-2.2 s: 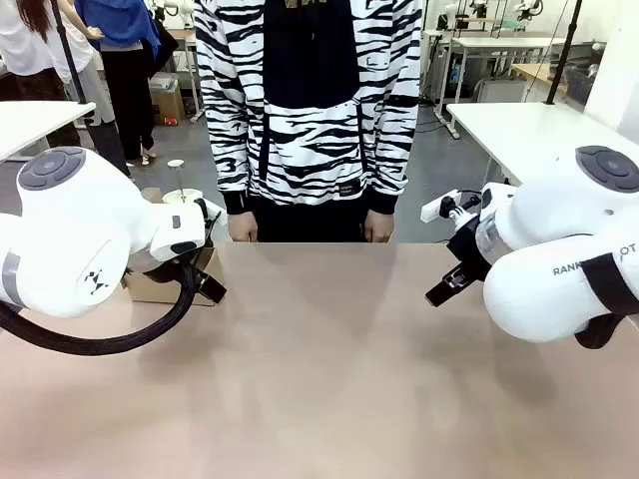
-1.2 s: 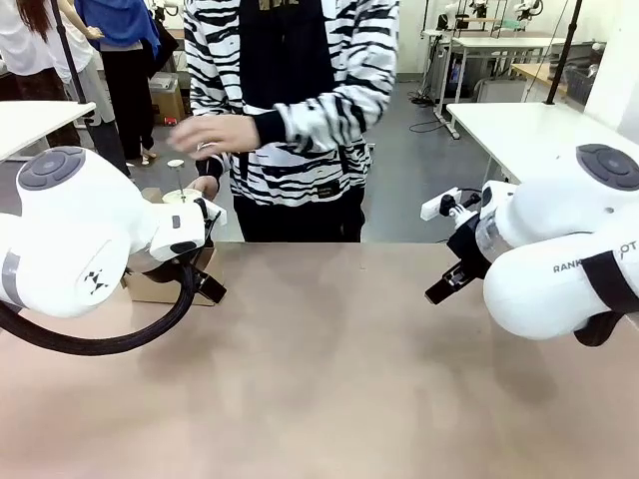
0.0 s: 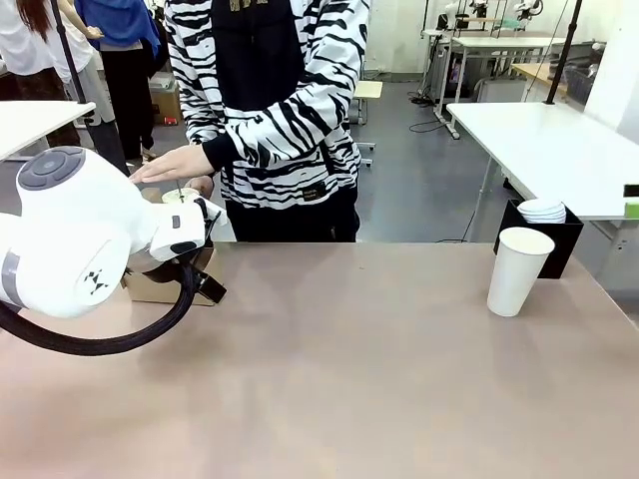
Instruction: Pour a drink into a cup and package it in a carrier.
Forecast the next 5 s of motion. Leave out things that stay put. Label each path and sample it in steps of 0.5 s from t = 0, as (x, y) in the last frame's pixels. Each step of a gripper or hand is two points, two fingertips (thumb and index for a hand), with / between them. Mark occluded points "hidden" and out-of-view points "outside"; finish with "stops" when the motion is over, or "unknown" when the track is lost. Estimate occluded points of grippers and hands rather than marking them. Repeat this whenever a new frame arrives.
glass French press: (188, 226) (188, 226) (188, 226) (198, 217) (223, 194) (262, 163) (303, 139) (305, 144) (297, 144) (300, 136) (315, 134)
white paper cup: (518, 270) (518, 270) (518, 270) (518, 270) (518, 270) (518, 270) (518, 270) (516, 270) (508, 263) (473, 238) (425, 214)
hand on the left: (195, 184)/(191, 198) (195, 185)/(191, 199) (195, 186)/(191, 199) (202, 178)/(198, 191) (219, 158)/(215, 170) (251, 129)/(248, 143) (285, 104)/(285, 119) (285, 105)/(286, 121) (279, 104)/(279, 121) (285, 97)/(284, 114) (302, 94)/(299, 111)
hand on the right: (156, 176)/(131, 177) (160, 184)/(136, 184) (168, 192)/(145, 189) (185, 186)/(162, 182) (214, 158)/(192, 157) (262, 123)/(240, 119) (312, 96)/(292, 86) (314, 100)/(296, 90) (311, 101)/(291, 90) (322, 94)/(301, 82) (335, 86)/(322, 80)
robot's right gripper: (622, 191)/(623, 206) (613, 187)/(614, 200) (592, 228)/(598, 246) (549, 255)/(555, 278) (546, 256)/(550, 279) (523, 265)/(527, 286) (508, 264)/(512, 285) (492, 263)/(496, 282) (491, 264)/(494, 281) (452, 229)/(451, 244) (404, 205)/(397, 216)

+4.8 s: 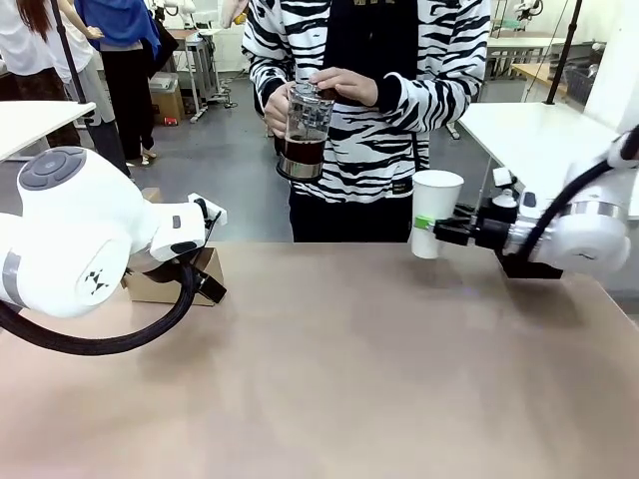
glass French press: (306, 133) (330, 136) (352, 145) (366, 160) (366, 168) (366, 173) (366, 172) (366, 170) (333, 177) (299, 185) (246, 199)
white paper cup: (433, 213) (412, 217) (403, 219) stops
hand on the left: (292, 91)/(290, 109) (317, 98)/(313, 114) (342, 109)/(337, 125) (362, 124)/(355, 139) (375, 131)/(366, 147) (385, 135)/(374, 148) (389, 131)/(378, 146) (390, 129)/(380, 145) (345, 136)/(336, 151) (300, 143)/(292, 157) (250, 158)/(242, 171)
hand on the right: (330, 91)/(310, 79) (343, 79)/(340, 82) (359, 85)/(368, 92) (374, 104)/(387, 119) (378, 116)/(395, 137) (380, 121)/(400, 146) (381, 122)/(402, 147) (383, 122)/(403, 147) (348, 128)/(351, 145) (312, 135)/(299, 143) (259, 150)/(235, 154)
robot's right gripper: (418, 209)/(412, 221) (393, 211)/(385, 221) (391, 215)/(383, 227) stops

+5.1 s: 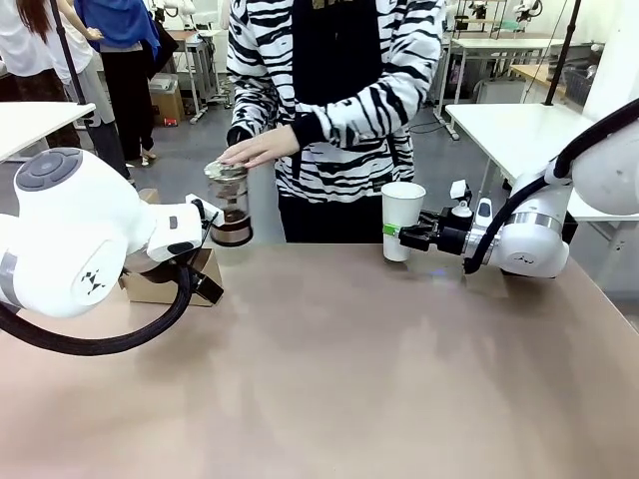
glass French press: (230, 204) (203, 226) stops
white plastic lid: hidden hidden hidden hidden hidden hidden hidden (507, 124) (464, 151) (421, 179) (405, 190)
hand on the left: (239, 163)/(230, 176) (217, 186)/(209, 198) (215, 188)/(207, 200) (245, 208)/(237, 219) (275, 228)/(267, 238) (304, 238)/(298, 247) (331, 231)/(331, 240) (358, 224)/(363, 234) (370, 217)/(373, 237) (381, 211)/(383, 241) (377, 206)/(380, 239)
hand on the right: (243, 156)/(219, 160) (212, 181)/(189, 184) (210, 185)/(186, 189) (305, 188)/(296, 194) (401, 192)/(407, 200) (463, 181)/(481, 192) (476, 147)/(502, 162) (488, 113)/(522, 132) (444, 145)/(468, 162) (399, 177)/(414, 192) (389, 179)/(405, 192)

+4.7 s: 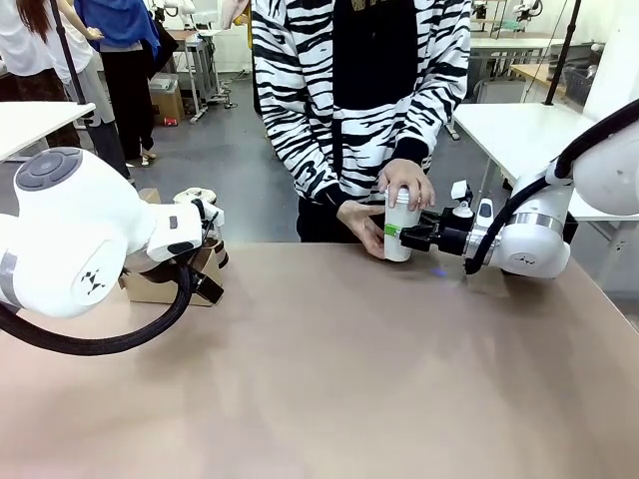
glass French press: (201, 228) (201, 228) (201, 228) (201, 228) (205, 227) (214, 226) (224, 225) (320, 192) (430, 149) (490, 122) hidden
white paper cup: (401, 221) (401, 221) (401, 221) (401, 221) (403, 215) (406, 200) (409, 186) (433, 129) (450, 92) stops
white plastic lid: (404, 190) (405, 190) (405, 190) (405, 190) (407, 183) (410, 166) (413, 149) (440, 76) (460, 28) stops
hand on the left: (385, 209)/(387, 242) (372, 205)/(375, 238) (340, 213)/(340, 239) (295, 228)/(290, 243) (264, 229)/(255, 238) (252, 210)/(242, 218) (240, 190)/(229, 198) (316, 163)/(309, 173) (375, 145)/(371, 158) outside outside
hand on the right: (381, 190)/(392, 205) (394, 172)/(413, 183) (400, 173)/(417, 183) (400, 186)/(410, 196) (402, 197)/(408, 206) (406, 204)/(411, 213) (411, 210)/(415, 220) (412, 197)/(414, 207) (412, 187)/(413, 196) outside outside
robot's right gripper: (392, 216)/(384, 228) (392, 216)/(384, 227) (392, 216)/(384, 227) (392, 216)/(384, 227) (392, 216)/(384, 227) (392, 216)/(384, 227) (394, 194)/(387, 204) (417, 116)/(413, 125) (429, 90)/(429, 97) (428, 99)/(426, 106) (428, 97)/(427, 103)

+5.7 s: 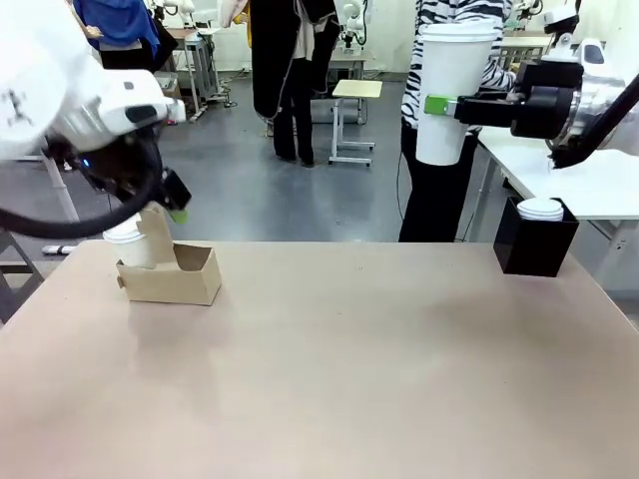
brown cardboard cup carrier: (168, 262) (168, 262) (168, 262) (168, 262) (167, 264) (166, 265) (172, 261) (187, 249) (223, 258) (273, 283) (323, 308)
white lidded paper cup: (133, 247) (133, 247) (133, 247) (133, 247) (132, 249) (131, 250) (136, 246) (152, 233) (190, 244) (243, 271) (296, 297)
hand on the left: outside outside outside outside outside outside (375, 163)/(369, 169) (323, 166)/(318, 172) (299, 181)/(294, 188) (294, 206)/(288, 212) (289, 231)/(282, 237)
hand on the right: outside outside outside outside outside outside outside (407, 172)/(406, 181) (405, 180)/(404, 189) (402, 194)/(400, 203) (398, 209)/(396, 217)
robot's left gripper: (184, 221)/(138, 206) (160, 192)/(111, 185) (169, 198)/(123, 193) (170, 201)/(128, 196) (169, 207)/(141, 204) (157, 209)/(153, 209) (151, 211)/(150, 211) (161, 198)/(160, 198) (239, 185)/(238, 185) (312, 235)/(310, 235) (329, 256)/(328, 256)

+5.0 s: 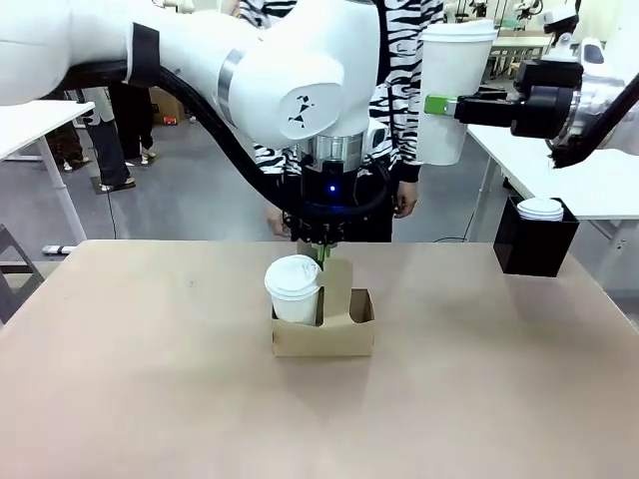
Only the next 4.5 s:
white paper cup: (450, 95) (450, 95) (433, 112) (391, 156) (377, 176) (373, 184) (359, 220) (358, 237) (356, 252) (355, 266)
white plastic lid: (459, 31) (459, 31) (441, 51) (395, 103) (381, 124) (377, 133) (364, 173) (362, 191) (360, 208) (357, 222)
hand on the left: (289, 231)/(282, 237) (263, 237)/(256, 244) (273, 236)/(265, 243) (298, 233)/(289, 241) stops
hand on the right: (398, 209)/(396, 217) (395, 217)/(393, 226) (400, 226)/(398, 236) (411, 231)/(407, 240) (412, 232)/(408, 241) (411, 233)/(407, 241) (408, 229)/(404, 237) outside outside outside
robot's left gripper: (329, 256)/(328, 256) (335, 256)/(324, 256) (351, 243)/(320, 244) (319, 201)/(265, 200) (175, 235)/(144, 217) (184, 233)/(152, 216) (139, 260)/(126, 232) (134, 268)/(125, 236) stops
robot's right gripper: (428, 97)/(427, 103) (428, 97)/(427, 103) (427, 99)/(426, 105) (373, 159)/(374, 164) (351, 175)/(362, 188) (349, 182)/(360, 196) (335, 216)/(349, 232) (333, 232)/(350, 249) (332, 249)/(350, 265) (330, 264)/(350, 280)

